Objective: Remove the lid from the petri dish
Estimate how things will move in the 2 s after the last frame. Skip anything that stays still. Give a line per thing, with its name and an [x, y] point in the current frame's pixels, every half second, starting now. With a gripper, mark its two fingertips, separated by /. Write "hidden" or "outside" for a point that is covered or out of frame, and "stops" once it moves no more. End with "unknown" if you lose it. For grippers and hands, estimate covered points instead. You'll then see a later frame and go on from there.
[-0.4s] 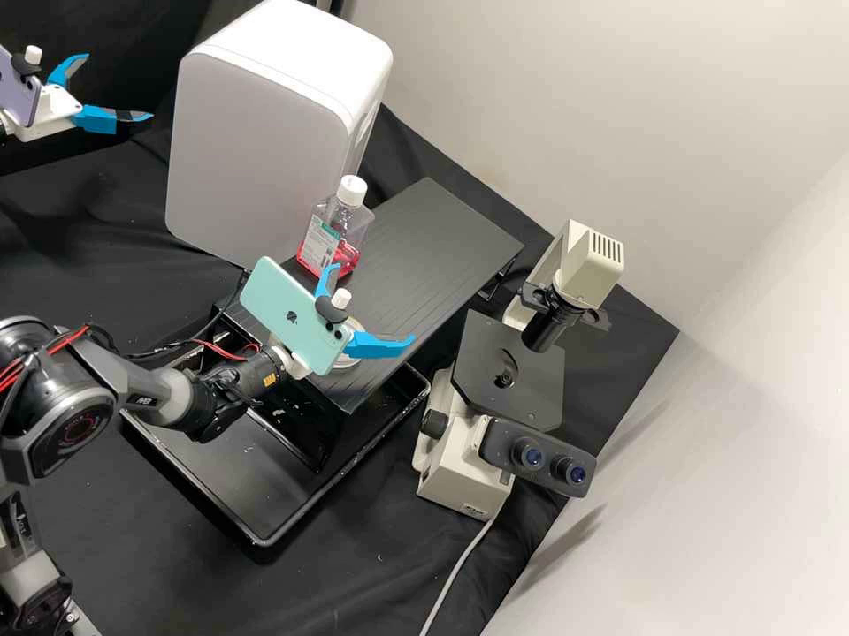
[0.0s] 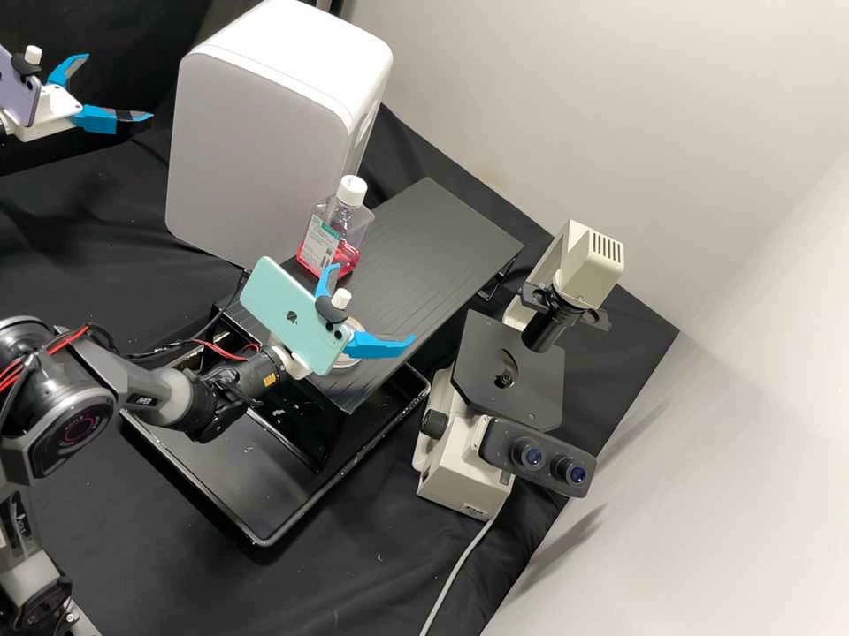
robot's left gripper: [142, 119]/[79, 63] [169, 152]/[118, 90] [175, 229]/[147, 162] [167, 269]/[151, 198] [163, 297]/[155, 223]

